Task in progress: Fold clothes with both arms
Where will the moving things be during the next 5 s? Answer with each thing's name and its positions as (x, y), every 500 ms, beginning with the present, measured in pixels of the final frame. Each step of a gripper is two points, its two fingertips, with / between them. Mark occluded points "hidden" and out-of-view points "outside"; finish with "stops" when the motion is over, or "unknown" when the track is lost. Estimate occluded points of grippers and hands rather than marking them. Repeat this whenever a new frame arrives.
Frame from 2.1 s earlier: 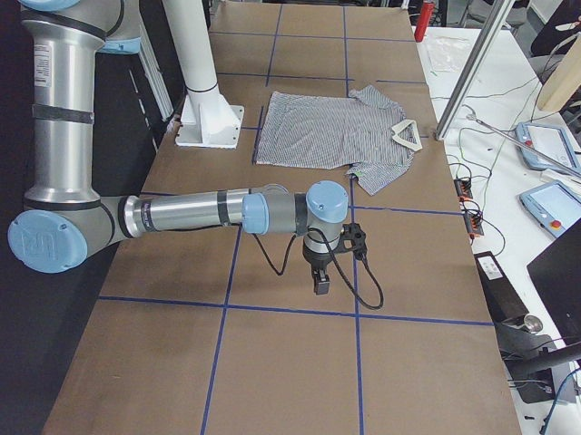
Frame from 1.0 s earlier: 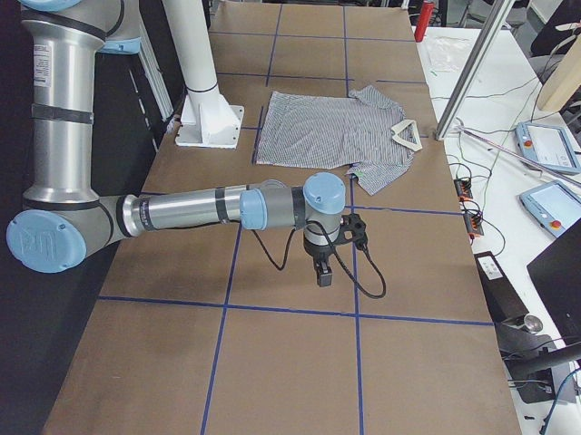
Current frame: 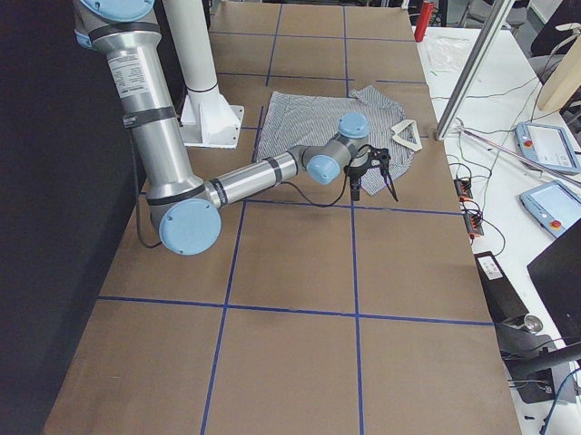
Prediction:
robot's left gripper: outside outside outside outside outside outside outside outside outside outside (353, 31)/(353, 35)
robot's right gripper: (357, 178)/(356, 199) (374, 175)/(369, 193) (375, 184)/(371, 197) (377, 185)/(374, 197) (375, 188)/(374, 194) (374, 179)/(374, 179) (373, 152)/(373, 152) (377, 146)/(377, 146) (384, 145)/(383, 146) (385, 129)/(380, 143) (372, 116)/(366, 136)

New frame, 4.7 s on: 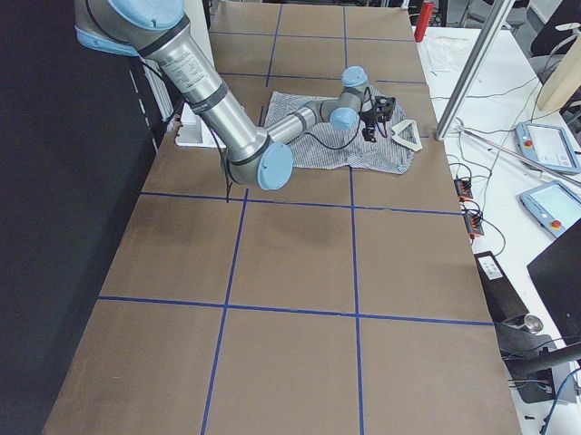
robot's left gripper: (337, 4)/(334, 7) (356, 48)/(358, 55) (369, 71)/(372, 77) (373, 81)/(375, 87) (370, 86)/(372, 91) (369, 89)/(370, 91) (370, 86)/(370, 90) (370, 87)/(371, 90) (372, 88)/(372, 88) (372, 98)/(372, 98) (374, 106)/(374, 106)
robot's right gripper: (381, 124)/(375, 141) (367, 109)/(361, 130) (354, 99)/(347, 122) (346, 98)/(340, 121) (346, 97)/(340, 120) (347, 95)/(339, 118) (348, 93)/(339, 116) (348, 92)/(340, 115) (349, 93)/(340, 116) (350, 100)/(341, 123) (352, 108)/(343, 130)

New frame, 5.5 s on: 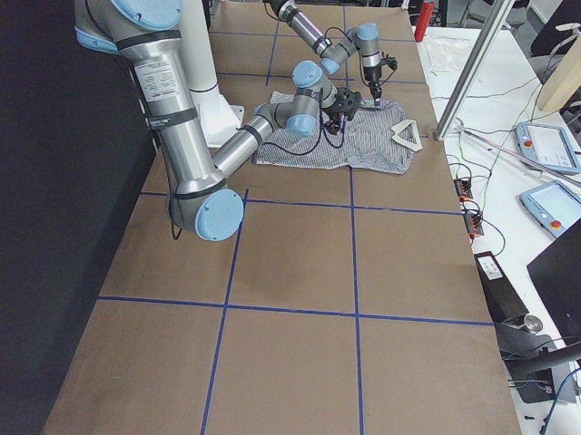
robot's left gripper: (376, 108)/(376, 108) (379, 108)/(379, 109) (373, 104)/(376, 107) (352, 94)/(355, 96) (341, 87)/(346, 88) (336, 88)/(340, 89) (335, 89)/(339, 90) (335, 89)/(338, 90) (335, 89)/(338, 90) (334, 88)/(338, 89) (319, 80)/(322, 81)
robot's right gripper: (353, 110)/(343, 132) (353, 110)/(343, 132) (350, 110)/(340, 132) (317, 119)/(306, 137) (283, 135)/(273, 147) (273, 148)/(263, 158) (268, 156)/(259, 164) (263, 158)/(255, 165) (260, 160)/(256, 164) (257, 161)/(257, 161) (256, 155)/(256, 155)

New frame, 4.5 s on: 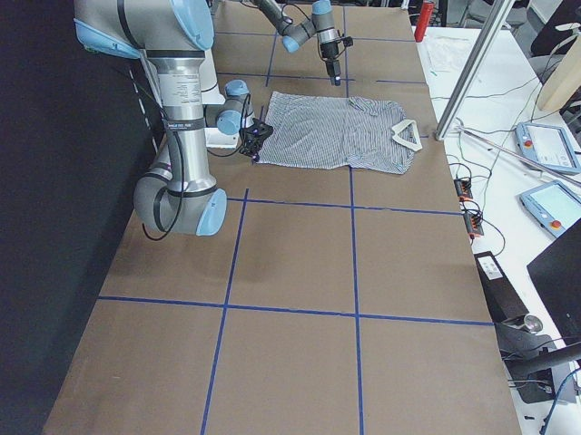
robot's left gripper: (334, 87)/(338, 88) (316, 79)/(319, 81) (286, 86)/(289, 91) (276, 91)/(279, 96) (272, 94)/(274, 97) (273, 94)/(273, 94) (266, 87)/(266, 87) (246, 80)/(246, 80) (273, 75)/(273, 75) (316, 81)/(316, 81) (345, 81)/(345, 81)
robot's right gripper: (257, 161)/(257, 161) (256, 155)/(256, 155) (256, 154)/(256, 154) (256, 154)/(255, 154) (256, 154)/(255, 154) (256, 154)/(255, 154) (252, 151)/(252, 151) (245, 146)/(245, 146) (279, 133)/(278, 134) (324, 138)/(324, 138) (356, 145)/(355, 146)

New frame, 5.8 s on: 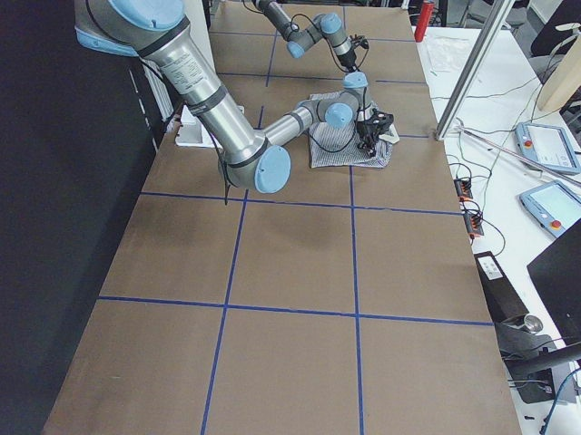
striped polo shirt: (350, 130) (350, 130) (350, 130) (350, 130) (350, 130) (350, 130) (350, 130) (350, 130) (333, 136) (314, 143) (305, 146)
robot's left gripper: (360, 86)/(360, 86) (360, 89)/(361, 89) (360, 88)/(361, 90) (360, 87)/(362, 88) (357, 89)/(359, 90) (357, 90)/(358, 91) (357, 90)/(358, 91) (357, 90)/(358, 91) (357, 90)/(359, 91) (354, 90)/(355, 91) (336, 89)/(338, 90)
robot's right gripper: (373, 155)/(373, 156) (374, 157)/(373, 159) (375, 156)/(372, 161) (360, 147)/(353, 156) (336, 151)/(326, 161) (325, 156)/(313, 166) (321, 158)/(310, 168) (319, 161)/(313, 166) (311, 159)/(310, 159) (269, 150)/(268, 151) (238, 160)/(234, 162)

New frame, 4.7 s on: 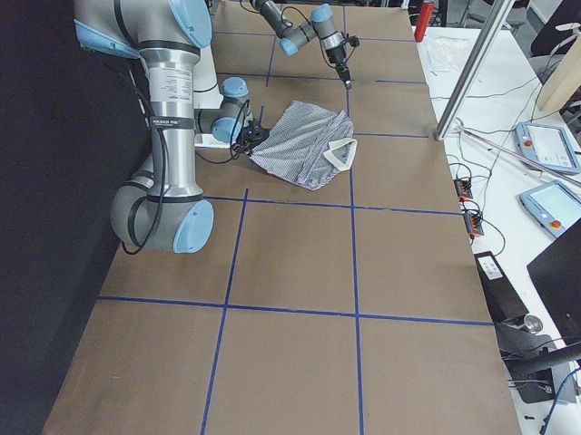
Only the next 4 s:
striped polo shirt: (307, 145) (303, 147) (300, 148) stops
robot's left gripper: (348, 90)/(349, 91) (327, 86)/(329, 86) (298, 96)/(301, 98) (288, 103)/(292, 108) (287, 104)/(290, 108) (287, 105)/(289, 108) (283, 105)/(286, 109) stops
robot's right gripper: (251, 155)/(251, 155) (242, 155)/(233, 161) (274, 142)/(256, 155) (281, 145)/(263, 159) stops

